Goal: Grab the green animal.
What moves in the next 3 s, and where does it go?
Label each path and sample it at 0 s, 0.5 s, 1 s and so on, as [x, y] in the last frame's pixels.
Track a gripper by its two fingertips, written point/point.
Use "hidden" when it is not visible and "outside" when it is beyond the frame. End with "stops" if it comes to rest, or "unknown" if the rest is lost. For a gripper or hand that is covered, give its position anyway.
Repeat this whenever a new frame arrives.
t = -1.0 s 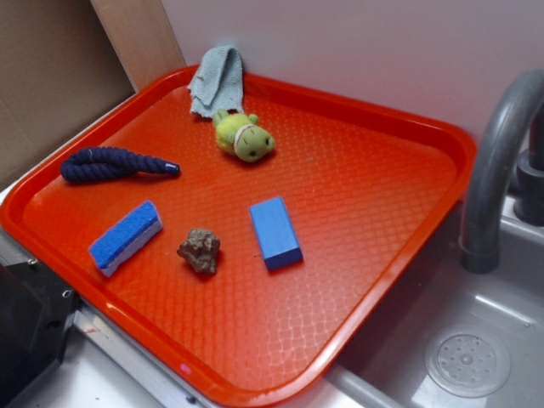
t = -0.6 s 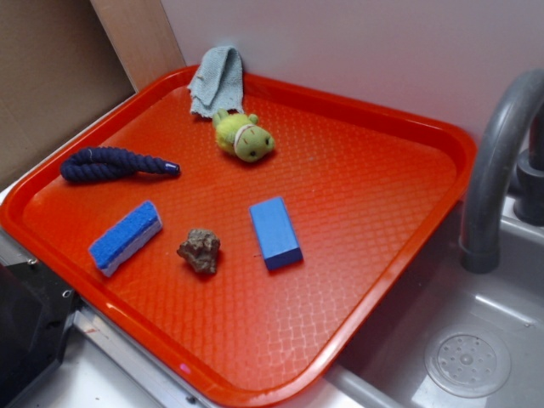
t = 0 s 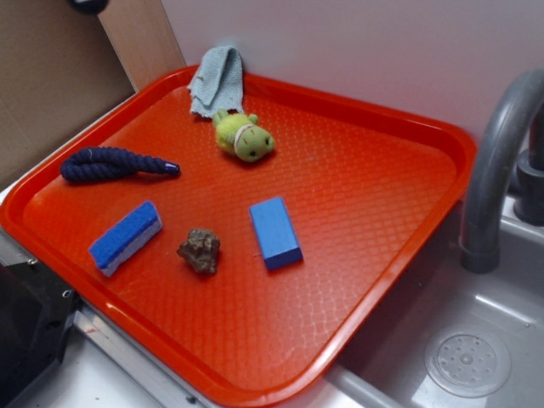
green plush animal: [243, 137] [243, 137] [243, 137] [243, 137] [228, 115] [192, 60] [155, 5]
robot's right gripper: outside/[109, 2] outside/[187, 44] [251, 79]/[217, 118] [247, 121]/[217, 157] [243, 136]/[228, 162] [196, 88]/[204, 115] [159, 16]/[195, 29]

